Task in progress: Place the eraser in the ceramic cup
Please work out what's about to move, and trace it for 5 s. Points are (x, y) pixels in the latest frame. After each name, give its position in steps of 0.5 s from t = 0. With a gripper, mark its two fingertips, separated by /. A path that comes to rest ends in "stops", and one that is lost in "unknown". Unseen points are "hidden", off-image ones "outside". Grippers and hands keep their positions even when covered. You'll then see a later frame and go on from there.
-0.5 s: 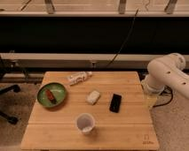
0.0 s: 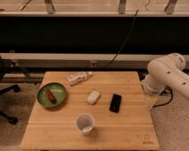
robot's right gripper: (146, 109)/(140, 88) (146, 109)/(140, 88) (146, 109)/(140, 88) (142, 108)/(136, 88) (136, 107)/(131, 87) (132, 107)/(127, 87) (130, 107)/(124, 88) (128, 107)/(122, 89) (127, 107)/(120, 89) (126, 108)/(118, 91) (125, 107)/(116, 91)

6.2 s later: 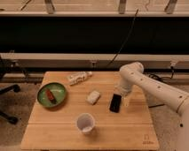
black rectangular eraser: (115, 103) (115, 103) (115, 102) (114, 102) (114, 102) (114, 101) (113, 101) (112, 101) (109, 102) (107, 103) (104, 104)
robot's right gripper: (123, 108)/(113, 93) (123, 109)/(111, 95) (121, 110)/(107, 98) (119, 109)/(107, 100) (114, 107)/(111, 104) (113, 106)/(112, 105) (113, 103)/(112, 103) (112, 101)/(111, 101) (110, 100)/(109, 100) (108, 99)/(107, 98) (105, 98)/(104, 98)

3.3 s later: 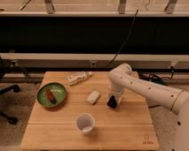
black rectangular eraser: (113, 101) (110, 102) (108, 103) (105, 103) (102, 104) (100, 105) (97, 106) (94, 107) (92, 108) (91, 110) (89, 119)
robot's right gripper: (112, 102)/(111, 101) (111, 100)/(110, 100) (109, 99)/(108, 99) (107, 99)/(106, 98) (103, 99)/(102, 99) (99, 101)/(97, 100) (95, 104)/(93, 104) (92, 107)/(91, 107) (90, 109)/(89, 109) (89, 110)/(87, 110) (87, 120)/(86, 119)

